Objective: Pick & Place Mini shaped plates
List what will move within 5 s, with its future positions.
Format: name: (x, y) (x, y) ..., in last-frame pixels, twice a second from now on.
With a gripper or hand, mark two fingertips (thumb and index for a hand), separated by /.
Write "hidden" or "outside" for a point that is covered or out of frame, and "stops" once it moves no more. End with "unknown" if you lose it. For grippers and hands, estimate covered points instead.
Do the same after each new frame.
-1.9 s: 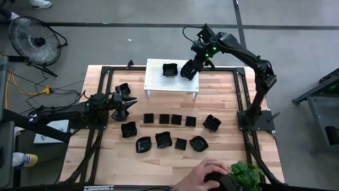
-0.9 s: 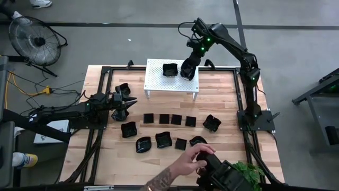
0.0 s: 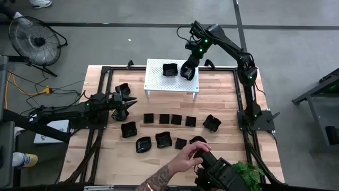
human hand: (202, 160)/(209, 150) (206, 165)/(212, 154) (209, 170)/(216, 158) (213, 176)/(220, 162) outside outside outside outside outside outside outside
robot's right gripper: (189, 64)/(189, 64) (189, 64)/(189, 64) (190, 66)/(190, 65) (194, 67)/(194, 66) (193, 72)/(193, 71) (193, 91)/(193, 90) (204, 116)/(204, 114) (218, 123)/(218, 122) (218, 120)/(219, 117) (214, 121)/(216, 117) (214, 120)/(215, 118)

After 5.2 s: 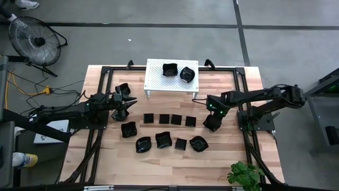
black wavy square dish: (212, 123) (211, 124) (210, 119) (206, 109) (193, 89) (180, 72) (175, 65) (169, 59) (169, 62) (169, 65) (170, 66)
human hand: outside outside outside outside outside outside outside (195, 190)/(215, 187) (199, 190)/(211, 183) (199, 190)/(206, 180) (198, 189)/(204, 179)
robot's right gripper: (214, 119)/(215, 119) (214, 120)/(214, 119) (215, 117)/(215, 117) (211, 107)/(211, 107) (197, 85)/(197, 85) (180, 64)/(180, 64) (174, 61)/(174, 61) (173, 58)/(173, 58) (176, 62)/(176, 62) (174, 66)/(174, 66) (176, 67)/(176, 67)

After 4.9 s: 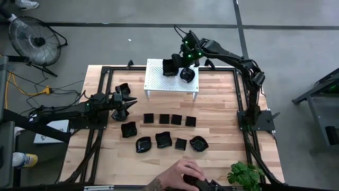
robot's right gripper: (175, 67)/(175, 67) (175, 68)/(175, 68) (174, 68)/(175, 68) (174, 68)/(175, 68) (180, 74)/(181, 73) (196, 85)/(197, 84) (207, 99)/(208, 98) (214, 120)/(215, 119) (210, 135)/(211, 134) (206, 141)/(208, 138) (202, 141)/(204, 138)

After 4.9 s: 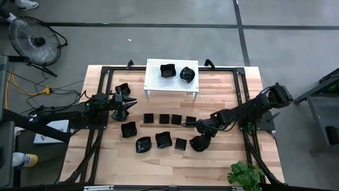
black leaf-shaped dish: (199, 144) (198, 144) (198, 145) (195, 145) (191, 140) (188, 126) (187, 113) (186, 95) (185, 78) (184, 66) (185, 63)
robot's right gripper: (202, 142)/(204, 139) (202, 142)/(204, 139) (202, 141)/(203, 140) (199, 141)/(199, 141) (195, 136)/(195, 136) (193, 123)/(193, 123) (193, 110)/(193, 110) (190, 93)/(190, 93) (191, 78)/(191, 78) (190, 65)/(190, 65) (191, 65)/(191, 65)

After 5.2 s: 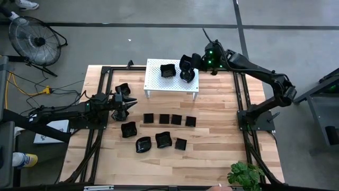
black leaf-shaped dish: (186, 64) (187, 68) (188, 72) (188, 73) stops
robot's right gripper: (192, 67)/(192, 67) (192, 71)/(192, 71) (194, 74)/(194, 74) (193, 75)/(193, 75) (193, 75)/(193, 75) (193, 75)/(193, 75) (193, 75)/(193, 75) (192, 75)/(194, 75) (192, 74)/(196, 75) (202, 97)/(204, 95) (204, 117)/(207, 116)

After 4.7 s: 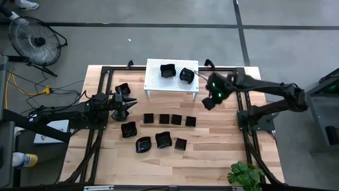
small flat black square plate: (191, 121) (191, 121) (191, 121) (191, 121) (191, 121) (191, 121) (191, 122) (189, 122) (182, 118) (173, 104) (164, 90)
robot's right gripper: (204, 108)/(207, 107) (203, 118)/(207, 117) (197, 122)/(201, 121) (193, 123)/(196, 123) (193, 123)/(196, 123) (194, 123)/(196, 123) (193, 123)/(194, 123) (193, 124)/(193, 124) (182, 120)/(182, 120) (181, 98)/(181, 98) (167, 91)/(167, 91)

